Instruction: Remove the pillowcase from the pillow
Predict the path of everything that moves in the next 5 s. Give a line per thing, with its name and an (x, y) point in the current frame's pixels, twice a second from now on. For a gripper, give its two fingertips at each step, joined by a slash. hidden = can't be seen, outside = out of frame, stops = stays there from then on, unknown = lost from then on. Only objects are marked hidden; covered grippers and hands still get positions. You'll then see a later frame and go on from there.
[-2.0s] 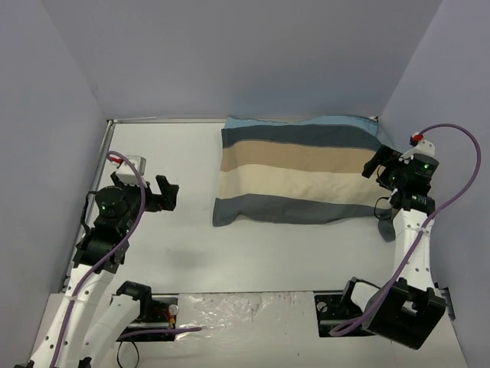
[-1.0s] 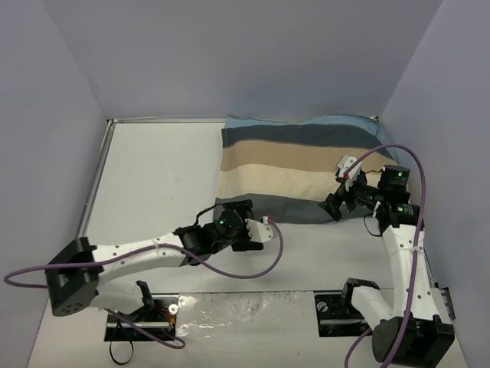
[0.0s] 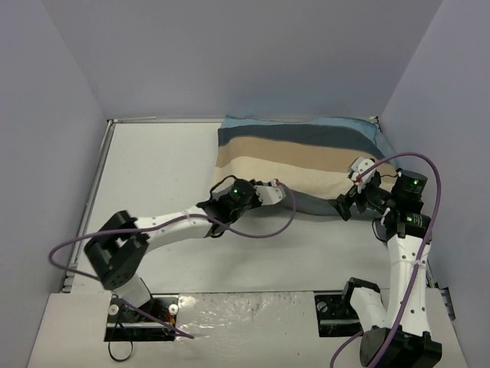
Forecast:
striped blue pillowcase: (303, 166) (271, 193) (274, 186) (272, 181) (269, 181) (269, 181) (265, 177) (210, 182) (198, 183) (213, 198) (213, 198)
robot's left gripper: (251, 186)/(251, 186) (178, 155)/(178, 155) (186, 151)/(186, 151) (180, 151)/(180, 151) (180, 152)/(180, 152) (180, 152)/(180, 152) (177, 153)/(177, 153) (133, 109)/(133, 109) (181, 103)/(181, 103) (197, 106)/(222, 108) (215, 163)/(239, 172)
robot's right gripper: (328, 199)/(346, 177) (305, 198)/(318, 171) (287, 224)/(295, 200) (312, 197)/(314, 194) (302, 186)/(316, 168) (303, 203)/(316, 178) (302, 189)/(302, 188) (284, 176)/(285, 175) (271, 187)/(271, 187) (303, 163)/(317, 154) (270, 215)/(280, 192)

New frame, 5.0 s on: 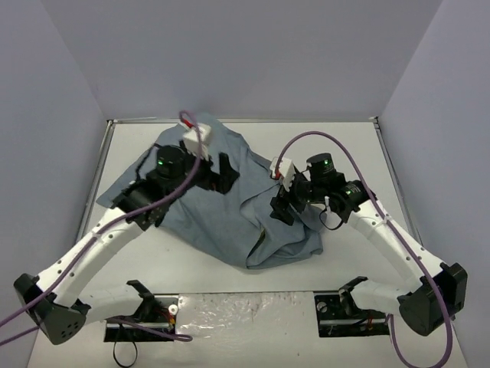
striped blue pillowcase: (213, 198) (213, 198) (213, 197) (214, 191) (213, 190) (210, 189) (210, 189) (210, 189) (206, 190) (217, 183) (225, 181)
cream pillow with yellow edge: (213, 193) (213, 193) (213, 192) (216, 187) (216, 185) (214, 185) (214, 185) (214, 185) (216, 185) (227, 175) (235, 176)
robot's left gripper: (216, 164)/(239, 173) (229, 211)/(249, 219) (238, 208)/(248, 210) (222, 186)/(222, 186) (223, 173)/(239, 173) (272, 189)/(290, 201) (263, 193)/(279, 207) (265, 198)/(265, 198) (243, 189)/(244, 190) (243, 159)/(244, 160) (280, 161)/(281, 161)
robot's right gripper: (270, 215)/(280, 192) (260, 220)/(273, 206) (265, 223)/(266, 222) (296, 196)/(296, 196) (307, 197)/(307, 197) (301, 200)/(301, 200) (301, 201)/(301, 201) (302, 201)/(302, 201) (298, 186)/(298, 186) (298, 191)/(298, 191) (307, 182)/(316, 177)

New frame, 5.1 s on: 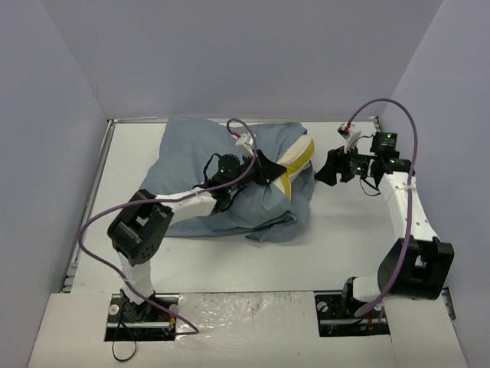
striped blue pillowcase: (226, 180) (227, 182) (229, 183) (232, 183) (235, 184) (244, 186) (246, 186) (247, 186) (246, 186) (237, 187) (248, 185)
cream pillow with yellow edge: (236, 176) (240, 178) (243, 178) (245, 179) (248, 180) (256, 183) (260, 183) (262, 182) (262, 182) (260, 181) (273, 179)
robot's left gripper: (286, 168)/(286, 168) (299, 178)/(299, 178) (303, 187)/(304, 187) (306, 179)/(307, 179) (310, 179)/(310, 180) (312, 174)/(324, 179) (209, 197)/(233, 201) (169, 189)/(192, 182) (189, 188)/(190, 188) (163, 190)/(163, 189) (145, 190)/(150, 182)
robot's right gripper: (314, 177)/(324, 171) (314, 176)/(327, 185) (303, 164)/(312, 177) (305, 166)/(314, 178) (302, 172)/(305, 177) (315, 174)/(316, 175) (318, 169)/(318, 169) (319, 169)/(320, 169) (319, 169)/(320, 169) (322, 165)/(323, 166) (352, 157)/(353, 157)

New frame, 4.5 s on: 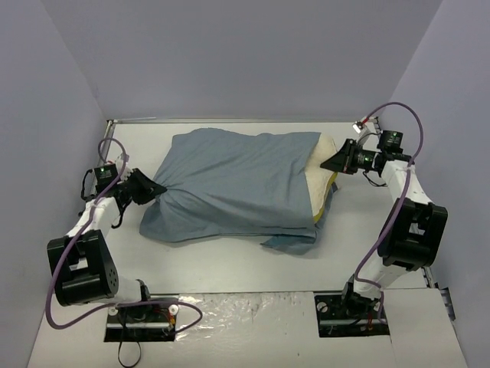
striped blue pillowcase: (237, 187) (248, 186) (258, 184) (265, 180) (274, 177) (284, 173) (230, 179) (229, 185) (230, 190) (222, 197) (217, 193)
cream pillow with yellow edge: (260, 181) (272, 179) (285, 178) (294, 175) (305, 172) (315, 169) (264, 181) (263, 188) (263, 190) (257, 194) (252, 193)
robot's left gripper: (163, 190)/(163, 189) (145, 190)/(150, 182) (187, 193)/(202, 187) (189, 199)/(189, 199) (163, 187)/(163, 187) (134, 180)/(140, 174) (177, 158)/(194, 154) (195, 142)/(214, 146) (210, 156)/(211, 156) (192, 152)/(192, 152) (192, 151)/(193, 151)
robot's right gripper: (322, 165)/(323, 166) (352, 157)/(353, 157) (349, 158)/(350, 158) (347, 160)/(347, 160) (347, 160)/(348, 160) (378, 150)/(379, 150) (307, 181)/(307, 180) (327, 185)/(327, 184) (326, 188)/(329, 185) (326, 160)/(343, 153) (305, 171)/(316, 173)

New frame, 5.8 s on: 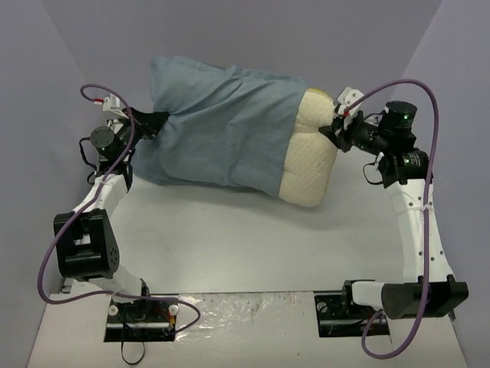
striped blue pillowcase: (223, 129) (220, 170) (218, 207) (226, 208) (234, 212) (236, 213) (234, 206) (217, 163) (219, 159) (200, 168) (187, 171)
cream pillow with yellow edge: (256, 138) (252, 179) (252, 212) (263, 204) (272, 203) (274, 203) (275, 197) (274, 161) (313, 156) (336, 175) (346, 187)
robot's left gripper: (167, 113)/(167, 113) (179, 174)/(180, 173) (154, 130)/(172, 125) (175, 171)/(193, 164) (205, 159)/(212, 157) (208, 164)/(215, 162) (212, 164)/(212, 164) (151, 115)/(151, 115) (134, 125)/(134, 125) (105, 133)/(105, 133) (98, 137)/(98, 137)
robot's right gripper: (320, 128)/(320, 128) (309, 198)/(309, 197) (315, 185)/(315, 184) (316, 159)/(316, 159) (316, 162)/(316, 161) (317, 161)/(318, 160) (321, 159)/(321, 159) (337, 135)/(337, 135) (398, 133)/(399, 133) (417, 162)/(418, 162) (433, 172)/(434, 172)

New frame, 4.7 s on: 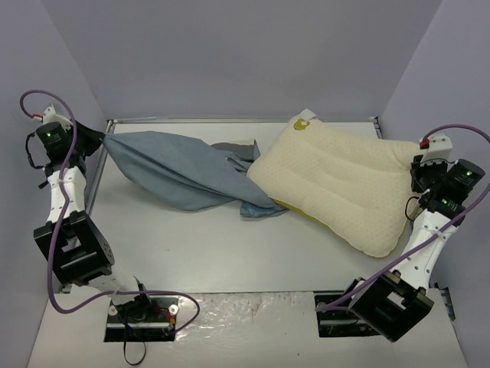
striped blue pillowcase: (189, 171) (186, 171) (180, 172) (175, 169) (174, 169) (173, 169) (171, 169) (182, 185) (185, 193) stops
cream pillow with yellow edge: (339, 182) (347, 189) (317, 187) (317, 188) (318, 187) (331, 182) (352, 175) (336, 173) (323, 175) stops
robot's left gripper: (102, 134)/(102, 134) (114, 120)/(115, 120) (151, 129)/(170, 125) (171, 135)/(193, 139) (172, 184)/(193, 180) (192, 187)/(214, 189) (202, 186)/(202, 186) (189, 191)/(189, 191) (178, 194)/(202, 193) (185, 167)/(207, 174) (158, 183)/(185, 192)
robot's right gripper: (413, 169)/(414, 169) (410, 172)/(415, 171) (380, 152)/(409, 141) (273, 194)/(288, 172) (273, 201)/(288, 183) (295, 184)/(295, 184) (338, 152)/(338, 152) (302, 157)/(302, 157) (283, 154)/(299, 156) (333, 146)/(358, 139) (347, 168)/(377, 163)

